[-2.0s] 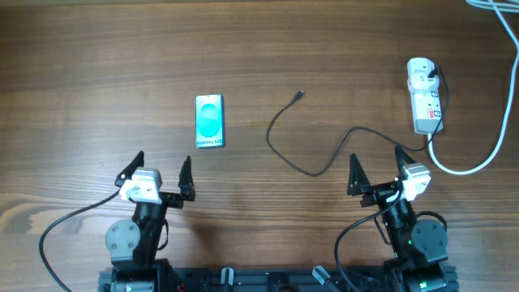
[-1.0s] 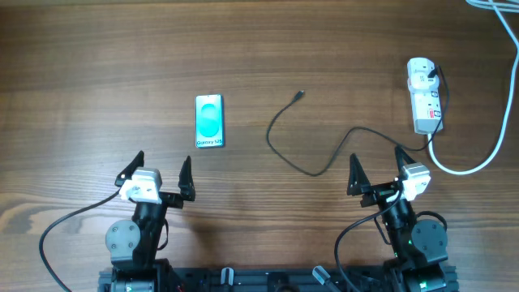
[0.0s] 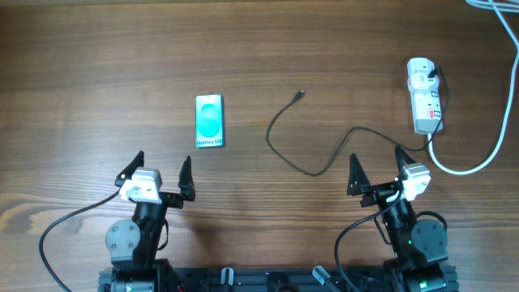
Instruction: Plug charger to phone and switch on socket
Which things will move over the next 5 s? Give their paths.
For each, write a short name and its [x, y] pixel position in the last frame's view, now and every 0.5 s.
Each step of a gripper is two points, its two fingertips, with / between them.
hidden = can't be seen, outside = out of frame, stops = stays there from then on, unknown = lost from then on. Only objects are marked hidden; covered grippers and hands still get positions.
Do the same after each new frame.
robot's left gripper: [144, 152]/[187, 157] [143, 152]/[187, 156] [141, 149]/[185, 154] [138, 142]/[182, 145] [141, 89]/[182, 89] [175, 88]/[212, 83] [181, 98]/[219, 89] [191, 116]/[226, 112] [193, 122]/[226, 120] [193, 124]/[223, 121] [198, 124]/[226, 120]

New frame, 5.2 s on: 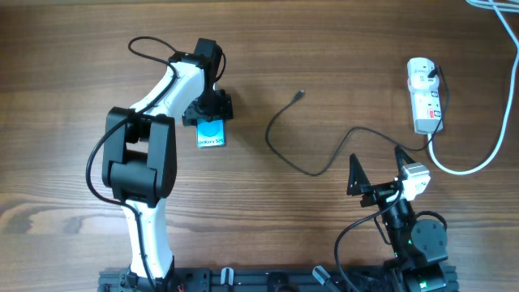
turquoise Galaxy phone: [210, 121] [211, 120] [211, 118] [211, 116] [212, 114] [219, 114] [224, 112] [228, 102] [236, 97] [239, 99] [239, 102]
robot's left gripper: [198, 124]/[226, 120] [202, 123]/[223, 120] [201, 124]/[223, 121] [201, 123]/[223, 120] [202, 116]/[224, 109] [210, 116]/[231, 106] [218, 117]/[238, 105] [224, 104]/[234, 83] [235, 104]/[240, 78] [238, 110]/[241, 82] [234, 116]/[240, 89]

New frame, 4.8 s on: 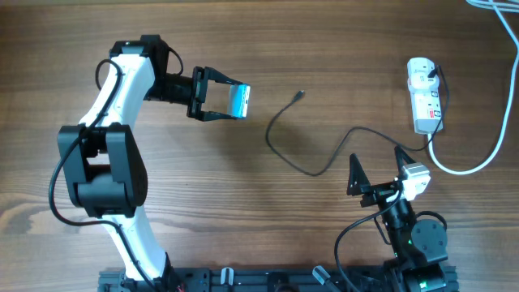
turquoise Galaxy phone: [239, 101] [237, 104] [236, 106] [236, 106] [236, 106] [233, 105] [232, 108] [246, 116] [252, 120] [257, 124] [299, 88]
robot's left gripper: [236, 113]/[240, 86] [233, 118]/[239, 92] [233, 118]/[239, 92] [233, 118]/[239, 92] [233, 117]/[239, 91] [230, 116]/[237, 91] [227, 121]/[235, 97] [243, 127]/[254, 106] [257, 135]/[270, 114] [262, 118]/[262, 118] [262, 87]/[262, 87]
robot's right gripper: [353, 155]/[395, 147] [353, 155]/[395, 147] [353, 155]/[395, 147] [353, 155]/[395, 147] [338, 165]/[377, 150] [323, 153]/[358, 136] [304, 122]/[327, 126] [259, 121]/[280, 128] [256, 120]/[267, 125] [261, 122]/[262, 123] [305, 79]/[305, 79]

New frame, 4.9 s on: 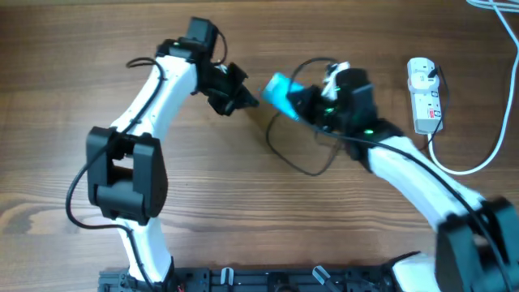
turquoise Galaxy phone: [289, 97] [326, 62] [314, 62] [297, 63] [272, 64] [246, 64] [216, 65] [198, 66] [198, 69] [203, 71] [203, 73]
robot's left gripper: [259, 103]/[259, 103] [278, 62]/[280, 51] [308, 62]/[311, 51] [310, 54]/[311, 49] [307, 51]/[307, 50] [244, 57]/[244, 56] [192, 49]/[192, 48] [194, 55]/[194, 54] [193, 58]/[193, 57] [197, 59]/[198, 58] [198, 61]/[198, 60]
robot's right gripper: [290, 95]/[291, 96] [329, 63]/[329, 64] [313, 63]/[313, 64] [310, 63]/[309, 65] [311, 58]/[308, 75] [311, 90]/[326, 110] [299, 89]/[325, 102] [286, 90]/[305, 100] [289, 92]/[303, 100] [290, 95]/[301, 101] [293, 92]/[297, 94]

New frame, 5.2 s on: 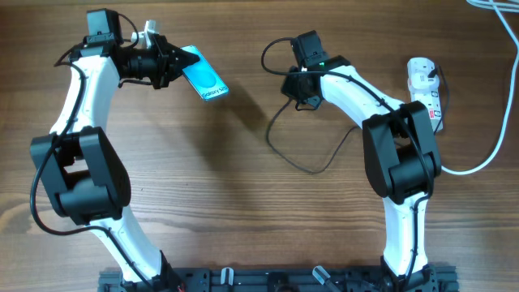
turquoise Galaxy phone: [204, 73] [204, 73] [204, 76] [204, 79] [204, 79] [204, 79] [204, 79] [204, 79] [203, 77] [206, 67] [223, 71]
black charger cable: [357, 131] [361, 140] [363, 147] [362, 149] [362, 149] [362, 148] [365, 148] [364, 148] [359, 147] [347, 150] [333, 147]
robot's left gripper: [198, 61]/[198, 60] [198, 61]/[199, 60] [198, 62]/[199, 61] [199, 68]/[200, 67] [199, 68]/[200, 67] [200, 68]/[200, 67] [199, 68]/[200, 67] [199, 68]/[200, 67] [199, 68]/[200, 67] [200, 50]/[200, 50] [224, 53]/[224, 53]
robot's right gripper: [294, 93]/[295, 93] [304, 111]/[305, 111] [306, 127]/[312, 127] [301, 126]/[310, 128] [298, 126]/[308, 128] [301, 126]/[301, 126] [311, 119]/[312, 119] [309, 123]/[310, 124] [293, 124]/[293, 124] [260, 130]/[260, 129] [242, 134]/[242, 134]

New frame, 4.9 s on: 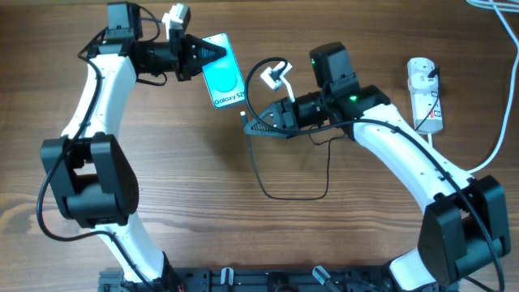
turquoise Galaxy phone: [222, 71] [227, 71] [227, 71] [227, 71] [227, 71] [228, 72] [232, 73] [233, 73] [232, 70] [238, 74] [241, 95]
robot's left gripper: [224, 53]/[224, 53] [229, 54]/[229, 53] [229, 54]/[229, 53] [229, 54]/[228, 53] [227, 52]/[226, 52] [230, 54]/[230, 53] [235, 55]/[235, 55] [237, 56]/[237, 55] [236, 53]/[236, 53] [241, 56]/[241, 55] [243, 77]/[243, 77]
robot's right gripper: [246, 130]/[246, 130] [239, 129]/[239, 129] [238, 124]/[238, 124] [238, 124]/[238, 124] [241, 121]/[241, 121] [245, 126]/[245, 126] [245, 127]/[245, 127] [244, 126]/[244, 126] [244, 120]/[244, 120] [247, 115]/[248, 115] [264, 102]/[267, 103]

